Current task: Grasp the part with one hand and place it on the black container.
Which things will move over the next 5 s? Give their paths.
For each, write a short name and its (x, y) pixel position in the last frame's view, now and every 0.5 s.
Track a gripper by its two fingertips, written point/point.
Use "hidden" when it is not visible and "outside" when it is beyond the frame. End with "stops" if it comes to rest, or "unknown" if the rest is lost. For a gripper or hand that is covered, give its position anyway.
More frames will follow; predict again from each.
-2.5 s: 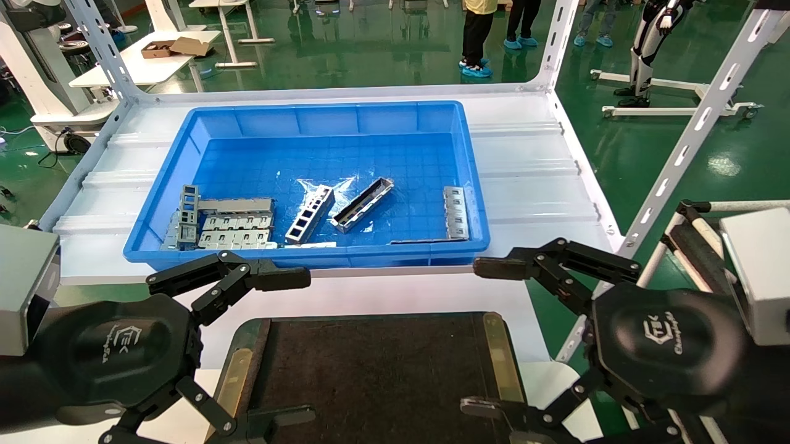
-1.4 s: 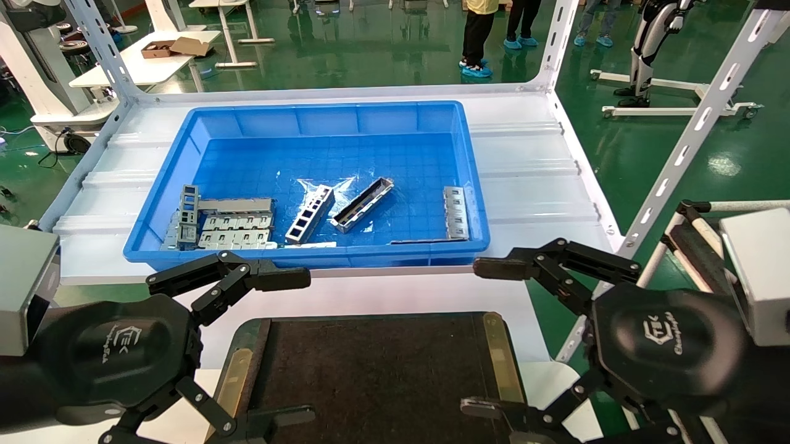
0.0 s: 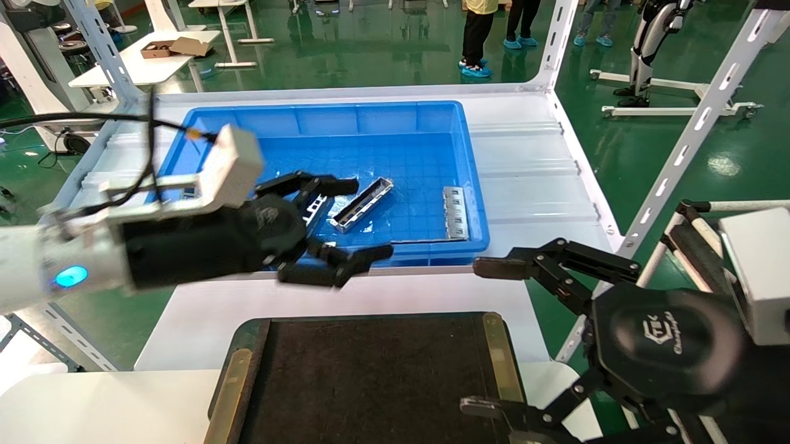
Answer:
metal bracket part: (362, 203) (362, 203) (362, 203) (362, 203) (359, 203) (362, 187) (369, 162) (375, 137) (392, 266) (394, 387) (386, 378)
robot's left gripper: (360, 246)/(337, 190) (378, 180)/(347, 147) (378, 184)/(345, 158) (371, 195)/(340, 171) (366, 200)/(340, 181) (361, 196)/(347, 187) (361, 171)/(352, 166) (371, 138)/(363, 132) (376, 212)/(371, 203) (387, 366)/(382, 355) (386, 380)/(378, 374)
robot's right gripper: (479, 388)/(485, 281) (479, 388)/(485, 281) (479, 388)/(485, 281) (478, 386)/(484, 282) (470, 371)/(475, 291) (461, 345)/(465, 310) (460, 331)/(461, 322) stops

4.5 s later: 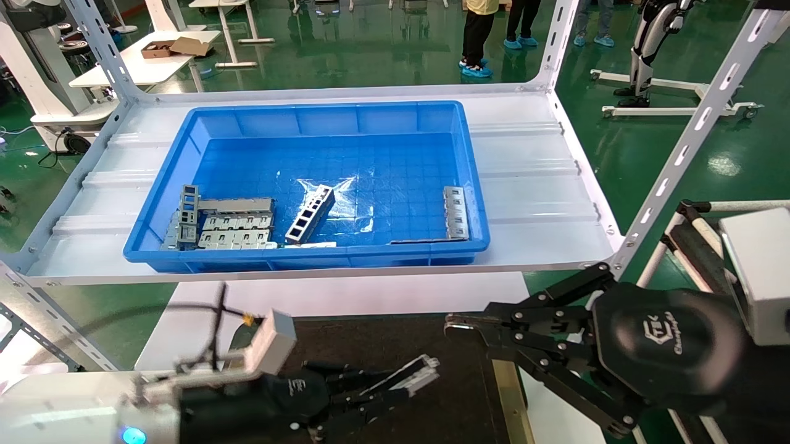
metal bracket part: (394, 387) (386, 378) (380, 372) (375, 366) (370, 365) (367, 370) stops
robot's left gripper: (387, 366)/(382, 355) (386, 380)/(378, 374) (381, 356)/(373, 356) (372, 351)/(364, 353) (371, 357)/(362, 359) (366, 364)/(358, 367) (371, 371)/(357, 376) (378, 374)/(351, 380) (368, 387)/(335, 384) (342, 408)/(313, 391) (304, 418)/(281, 387)
robot's right gripper: (461, 329)/(461, 324) (461, 329)/(461, 324) (461, 329)/(461, 324) (461, 329)/(461, 324) (461, 329)/(461, 324) (460, 331)/(461, 323) (462, 347)/(465, 309) (470, 372)/(476, 290) (478, 386)/(484, 282) stops

